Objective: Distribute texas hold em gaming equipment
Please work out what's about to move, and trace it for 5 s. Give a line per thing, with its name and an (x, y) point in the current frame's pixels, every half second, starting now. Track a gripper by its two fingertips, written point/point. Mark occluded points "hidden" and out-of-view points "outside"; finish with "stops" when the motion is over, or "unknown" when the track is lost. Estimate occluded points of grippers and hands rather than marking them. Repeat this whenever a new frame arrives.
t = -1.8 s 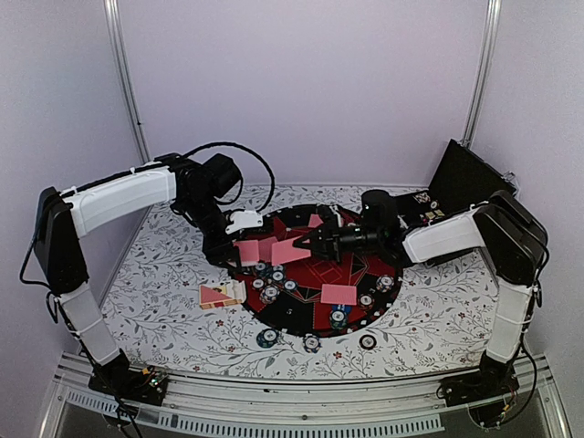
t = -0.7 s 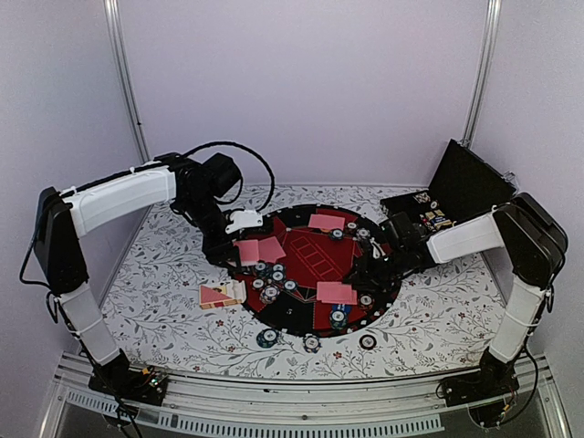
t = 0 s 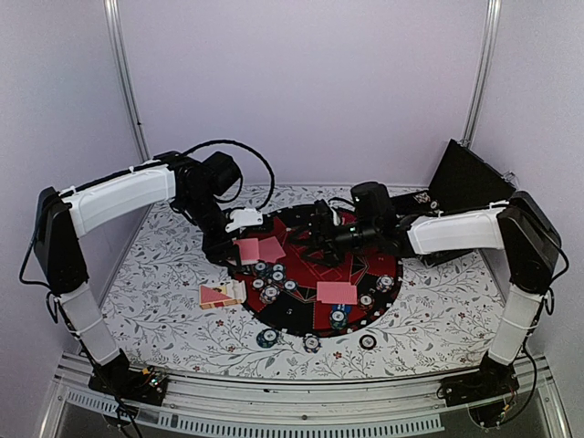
deck of red-backed cards: (245, 252) (245, 252) (246, 252) (249, 254) (249, 255) (248, 255) (244, 256) (237, 257) stops
red-backed court card: (246, 250) (246, 250) (246, 250) (249, 252) (259, 253) (271, 255) (291, 232) (304, 234) (299, 245) (295, 250) (295, 250)
red-backed black number card: hidden hidden hidden hidden (248, 253) (248, 253) (244, 254) (237, 255) stops
robot's left gripper: (238, 248)/(239, 269) (239, 248)/(239, 268) (239, 248)/(240, 269) (239, 249)/(239, 270) (240, 251)/(240, 272) (238, 251)/(239, 271) (236, 251)/(237, 271) (226, 252)/(227, 273) stops
robot's right gripper: (288, 240)/(301, 256) (254, 252)/(265, 270) (236, 246)/(246, 266) (235, 249)/(242, 265) (253, 249)/(257, 263) (268, 252)/(270, 256) (291, 237)/(292, 239) (311, 191)/(312, 191) (312, 234)/(318, 233) (303, 251)/(311, 251) (281, 241)/(299, 246)

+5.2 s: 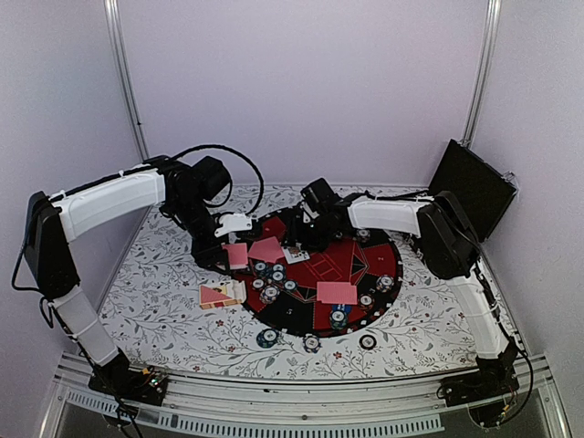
red-backed court card: (295, 250) (295, 250) (298, 250) (305, 249) (307, 249) (307, 249) (307, 249) (307, 249) hidden (307, 249) (307, 249)
red-backed black number card: (235, 254) (236, 252) (236, 252) (236, 252) (236, 252) (236, 252) (238, 251) (242, 251) (247, 252) (252, 252) (255, 252)
robot's right gripper: (283, 244)/(302, 248) (290, 250)/(312, 246) (294, 249)/(317, 241) (306, 248)/(329, 241) (302, 232)/(330, 231) (262, 241)/(279, 257) (243, 248)/(258, 267) (228, 243)/(240, 264) (230, 253)/(239, 272) (249, 247)/(256, 263) (260, 247)/(263, 255)

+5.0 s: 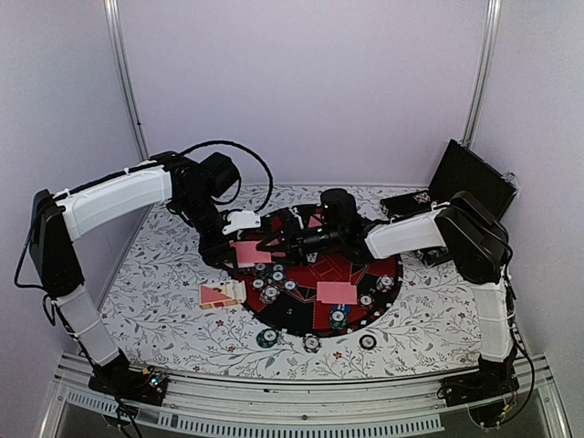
red-backed black number card: (255, 252) (256, 251) (299, 226) (317, 204) (315, 236) (316, 247) (315, 252) stops
robot's right gripper: (260, 247)/(263, 255) (268, 246)/(268, 246) (311, 221)/(311, 221) (323, 195)/(323, 195) (324, 230)/(324, 230) (316, 240)/(316, 240) (306, 254)/(308, 253) (301, 259)/(311, 255) (287, 226)/(311, 231) (259, 240)/(274, 255) (244, 247)/(257, 263)

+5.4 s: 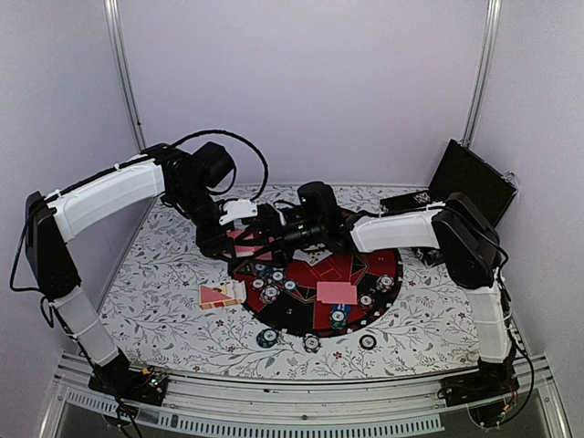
red-backed number card: (241, 242) (245, 243) (249, 244) (253, 245) (267, 247) (302, 230) (324, 218) (331, 231) (329, 245) (319, 252) (307, 255)
robot's right gripper: (235, 244)/(248, 262) (223, 248)/(233, 265) (237, 249)/(243, 263) (250, 246)/(253, 253) (262, 245)/(262, 245) (303, 233)/(303, 233) (344, 212)/(344, 212) (333, 228)/(334, 228) (334, 244)/(334, 244) (323, 254)/(324, 253) (308, 261)/(319, 256)

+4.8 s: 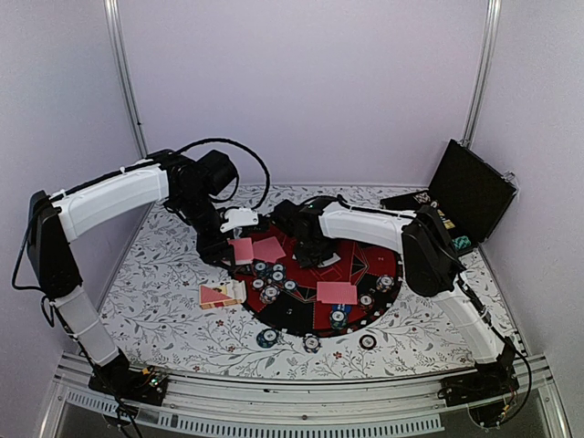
red-backed playing card: (241, 249) (241, 249) (241, 249) (242, 247) (245, 241) (245, 241) (245, 241) (245, 242) (252, 243) (262, 244) (272, 245)
robot's right gripper: (313, 262)/(321, 257) (305, 263)/(320, 258) (306, 254)/(323, 252) (292, 222)/(311, 228) (262, 229)/(277, 242) (250, 243)/(261, 258) (238, 240)/(248, 257) (229, 246)/(237, 262) (249, 243)/(255, 256) (262, 243)/(265, 252) (277, 245)/(278, 248)

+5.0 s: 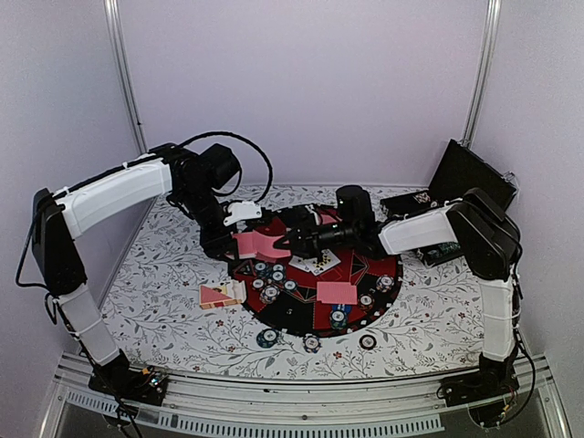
red-backed playing card: (271, 245) (291, 250) (310, 255) (322, 260) stops
red-backed playing card: (245, 243) (245, 243) (245, 243) (245, 243) (245, 243) (245, 243) (245, 242) (246, 241) (248, 242) (252, 244) (260, 245)
robot's right gripper: (276, 246)/(277, 248) (318, 244)/(319, 245) (326, 250)/(326, 251) (328, 260)/(330, 261) (328, 252)/(338, 258) (331, 247)/(345, 256) (274, 240)/(285, 255) (251, 242)/(260, 260) (236, 239)/(244, 258) (236, 244)/(242, 260) (256, 243)/(260, 255)

